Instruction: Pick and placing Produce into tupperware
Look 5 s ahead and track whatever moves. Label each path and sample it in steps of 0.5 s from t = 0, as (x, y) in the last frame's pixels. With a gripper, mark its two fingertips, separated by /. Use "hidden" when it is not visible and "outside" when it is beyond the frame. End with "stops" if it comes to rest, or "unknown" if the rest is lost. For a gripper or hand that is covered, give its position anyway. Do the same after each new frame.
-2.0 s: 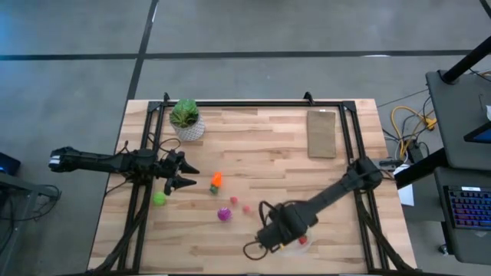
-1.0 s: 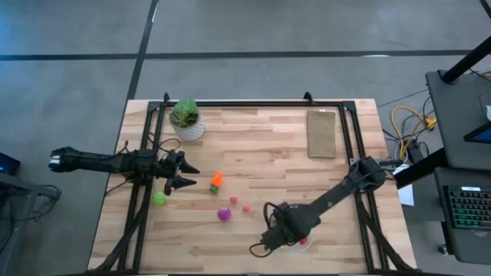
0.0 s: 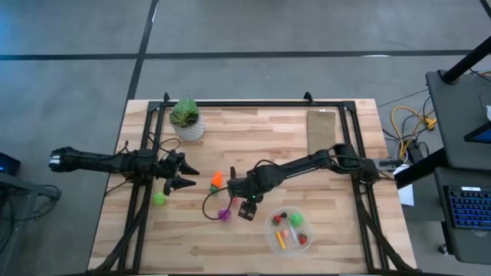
robot's left gripper: (199, 175)/(196, 184) (196, 174)/(191, 184) (189, 177)/(185, 186) (189, 178)/(185, 187) (189, 178)/(185, 186) (189, 178)/(185, 187) (189, 178)/(185, 187) (188, 172)/(181, 181) (186, 170)/(178, 179) stops
robot's right gripper: (248, 209)/(251, 199) (246, 211)/(249, 202) (244, 211)/(247, 202) (245, 213)/(248, 204) (245, 216)/(248, 208) (246, 213)/(248, 210) (270, 220)/(273, 215) (281, 231)/(287, 225) (269, 224)/(280, 214) (260, 218)/(271, 209) (277, 170)/(287, 163)

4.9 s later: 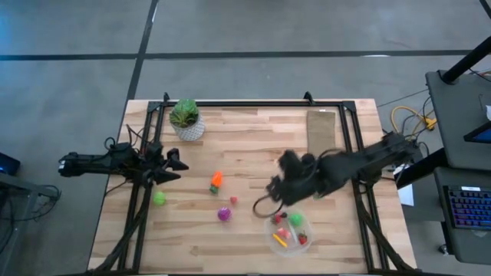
light green toy vegetable: (159, 199) (159, 199) (159, 199) (159, 199) (159, 199) (159, 199) (159, 199) hidden hidden (197, 207) (200, 205)
robot's left gripper: (188, 169)/(181, 176) (187, 169)/(180, 173) (181, 168)/(180, 177) (177, 169)/(177, 178) (167, 172)/(169, 181) (163, 178)/(162, 189) (158, 195)/(161, 203) (159, 199)/(163, 208) (173, 191)/(177, 202) (192, 191)/(195, 202) (191, 199)/(193, 212)
robot's right gripper: (272, 179)/(282, 171) (297, 154)/(307, 151) (300, 145)/(308, 141) (289, 135)/(294, 131) (308, 129)/(311, 126) (314, 132)/(318, 129) (315, 132)/(319, 130) (315, 132)/(319, 129) (315, 133)/(319, 131) (315, 138)/(319, 137) (314, 139)/(319, 137)

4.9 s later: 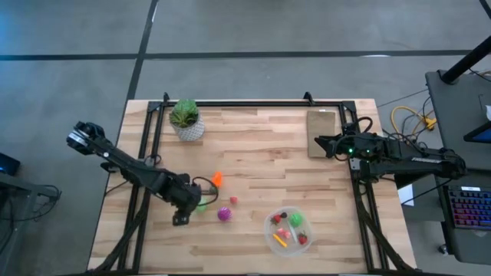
light green toy vegetable: (199, 205) (200, 205) hidden hidden hidden hidden hidden (221, 202) (246, 210) (270, 218) (286, 221)
robot's left gripper: (191, 202)/(191, 214) (199, 199)/(200, 212) (202, 201)/(203, 214) (204, 202)/(205, 214) (205, 202)/(205, 214) (205, 202)/(205, 214) (206, 201)/(206, 213) (227, 192)/(226, 204) (264, 202)/(263, 215) (285, 217)/(284, 229) (286, 219)/(287, 231)
robot's right gripper: (314, 139)/(319, 137) (314, 141)/(318, 140) (314, 143)/(318, 141) (314, 143)/(318, 141) (315, 144)/(319, 142) (315, 144)/(319, 142) (314, 144)/(318, 142) (311, 142)/(313, 141) (311, 144)/(311, 143) (310, 147)/(311, 145) (310, 149)/(312, 146)

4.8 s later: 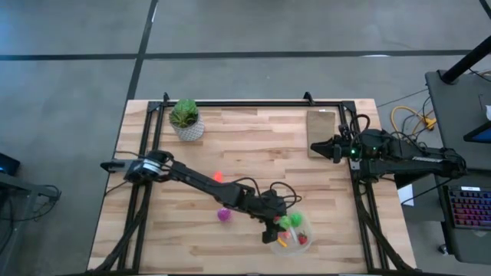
small pink toy fruit: (287, 235) (287, 235) (287, 235) (290, 242) (292, 247) stops
robot's left gripper: (287, 218)/(287, 230) (287, 211)/(290, 223) (288, 215)/(291, 227) (284, 214)/(289, 230) (229, 195)/(238, 206) (216, 208)/(227, 215) (222, 212)/(233, 218) (220, 212)/(230, 218) (222, 214)/(233, 220) (226, 209)/(236, 215) (230, 206)/(241, 212)

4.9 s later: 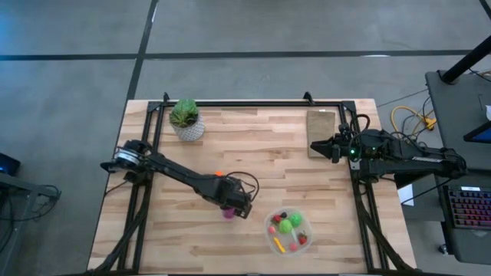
purple toy onion: (229, 212) (226, 214) (224, 217) (221, 220) (225, 218) (245, 214) (269, 217) (278, 230) (286, 243) stops
robot's left gripper: (231, 204)/(241, 210) (227, 213)/(237, 219) (223, 217)/(233, 224) (221, 218)/(230, 225) (222, 219)/(230, 224) (247, 210)/(254, 217) (271, 220)/(273, 230) (284, 229)/(285, 239) (281, 232)/(284, 244) (247, 196)/(254, 209) (233, 192)/(232, 203)

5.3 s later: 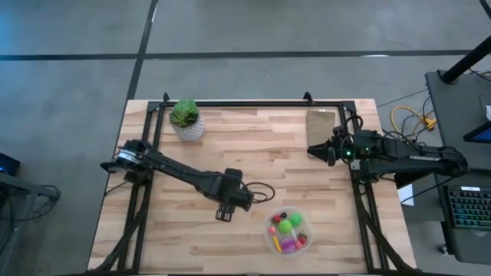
small pink toy fruit: hidden hidden hidden hidden hidden hidden hidden (274, 221) (275, 229) (276, 233) (276, 234)
robot's left gripper: (238, 190)/(235, 202) (237, 193)/(235, 204) (237, 193)/(235, 204) (237, 195)/(236, 203) (236, 196)/(235, 204) (238, 198)/(237, 202) (261, 199)/(261, 204) (277, 219)/(276, 224) (278, 225)/(278, 233) (275, 219)/(275, 233) (224, 175)/(232, 181)

